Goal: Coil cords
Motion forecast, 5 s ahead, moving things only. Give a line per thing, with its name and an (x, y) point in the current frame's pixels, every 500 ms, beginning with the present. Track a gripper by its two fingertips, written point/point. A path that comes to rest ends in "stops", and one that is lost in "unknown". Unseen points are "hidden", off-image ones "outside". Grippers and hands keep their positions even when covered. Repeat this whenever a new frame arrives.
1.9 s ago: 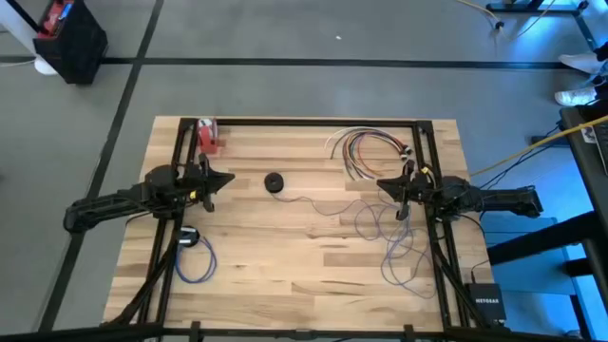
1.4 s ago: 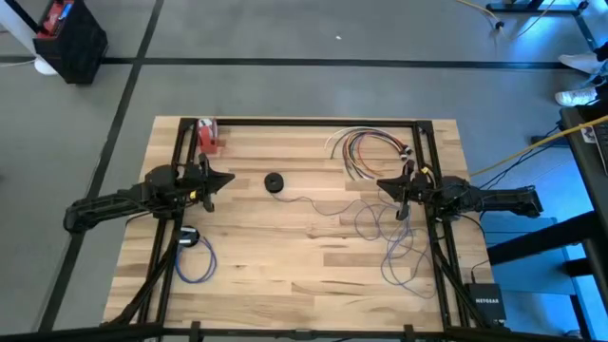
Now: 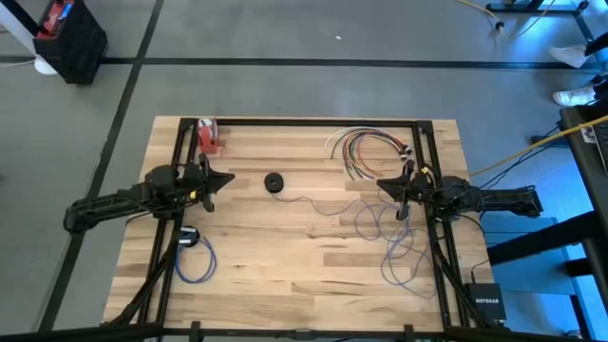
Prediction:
robot's left gripper: (236, 178)/(236, 178) (236, 178)/(236, 178) (235, 176)/(235, 176) (228, 168)/(228, 168) stops
robot's right gripper: (376, 183)/(377, 181) (377, 180)/(378, 178) (377, 180)/(378, 178) (375, 178)/(376, 176) (352, 178)/(355, 169) (314, 187)/(313, 179) (288, 193)/(286, 186) (283, 186)/(281, 179) (278, 186)/(277, 179) (278, 183)/(276, 179) (276, 180)/(276, 180)

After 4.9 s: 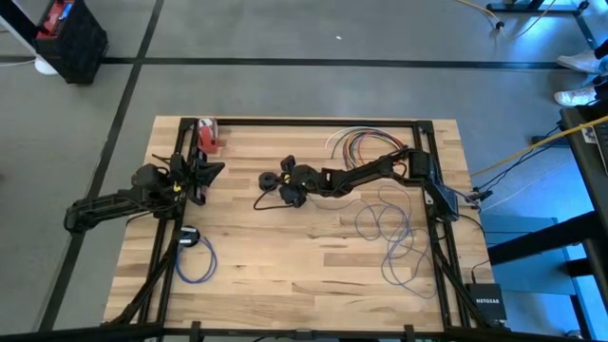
black spool: (268, 181) (275, 186) (293, 188) (312, 190) (323, 190) (324, 189) (325, 188) (325, 187) (324, 179) (324, 172) (325, 170)
robot's left gripper: (226, 166)/(226, 166) (220, 162)/(220, 162) (235, 169)/(235, 169) (290, 176)/(290, 176) (313, 173)/(314, 177) (316, 177)/(316, 186) (319, 177)/(319, 185) (320, 179)/(320, 184) (319, 184)/(319, 184) (318, 169)/(318, 170) (318, 165)/(318, 165)
robot's right gripper: (276, 181)/(276, 181) (283, 178)/(283, 178) (311, 172)/(311, 172) (328, 180)/(328, 180) (330, 190)/(330, 190) (334, 184)/(334, 184) (334, 183)/(334, 183) (333, 182)/(333, 182) (333, 183)/(333, 182) (348, 190)/(348, 181) (327, 201)/(329, 191)

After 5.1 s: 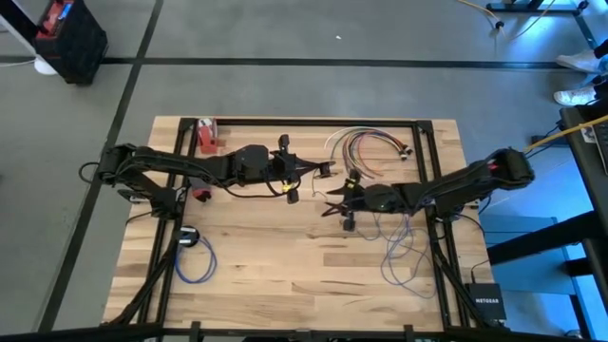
black spool: (325, 170) (325, 171) (324, 172) (324, 172) (324, 172) (324, 172) (324, 176) (318, 180) (312, 170) (314, 166) (319, 162)
robot's left gripper: (318, 165)/(318, 165) (318, 165)/(318, 166) (317, 167)/(317, 168) (317, 167)/(318, 167) (317, 167)/(317, 167) (316, 169)/(316, 169) (320, 168)/(320, 168) (310, 179)/(310, 179) (307, 167)/(307, 168) (312, 159)/(312, 160) (316, 155)/(316, 155)
robot's right gripper: (324, 202)/(326, 193) (323, 198)/(324, 191) (328, 191)/(328, 191) (326, 205)/(327, 197) (322, 203)/(324, 196) (331, 192)/(332, 191) (339, 183)/(340, 183) (351, 169)/(352, 168) (360, 156)/(360, 155) (347, 161)/(347, 160) (330, 166)/(331, 166)

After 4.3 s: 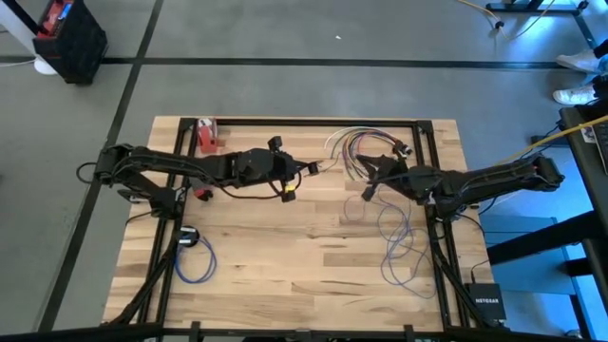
black spool: (313, 168) (317, 164) (321, 159) (326, 155) (324, 160) (322, 166) (319, 170) (317, 168) (318, 164) (320, 163) (322, 165)
robot's left gripper: (307, 163)/(307, 163) (315, 157)/(315, 157) (316, 152)/(316, 152) (319, 152)/(319, 153) (320, 154)/(320, 155) (316, 163)/(316, 163) (313, 166)/(313, 166) (310, 165)/(310, 165) (312, 159)/(312, 159) (313, 159)/(313, 159) (318, 158)/(318, 158)
robot's right gripper: (355, 157)/(355, 156) (336, 163)/(336, 162) (320, 175)/(320, 175) (316, 175)/(316, 174) (317, 179)/(317, 178) (335, 171)/(335, 171) (346, 165)/(346, 164) (344, 161)/(344, 161) (327, 175)/(327, 174) (315, 177)/(316, 177) (310, 178)/(310, 177)

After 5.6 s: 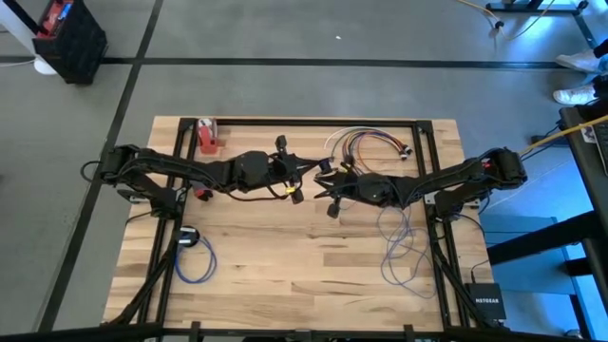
robot's right gripper: (315, 180)/(315, 178) (331, 184)/(334, 174) (323, 202)/(324, 194) (319, 199)/(320, 192) (325, 188)/(326, 187) (343, 168)/(343, 168) (340, 167)/(340, 166) (326, 173)/(326, 173) (310, 176)/(310, 176) (311, 177)/(311, 176) (314, 179)/(315, 176)

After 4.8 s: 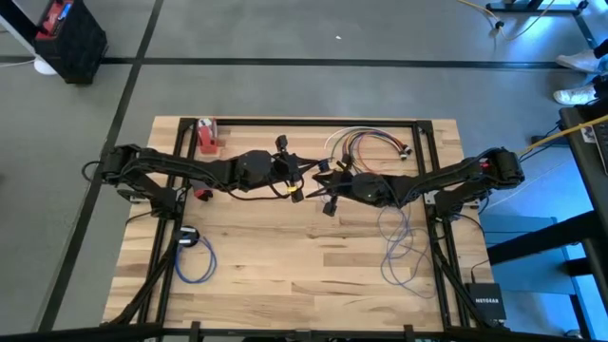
robot's right gripper: (313, 177)/(313, 177) (326, 182)/(329, 173) (331, 201)/(333, 191) (313, 196)/(316, 187) (312, 192)/(315, 183) (314, 188)/(314, 187) (330, 176)/(330, 176) (348, 162)/(348, 162) (342, 165)/(342, 165) (327, 174)/(327, 174) (314, 176)/(314, 176)

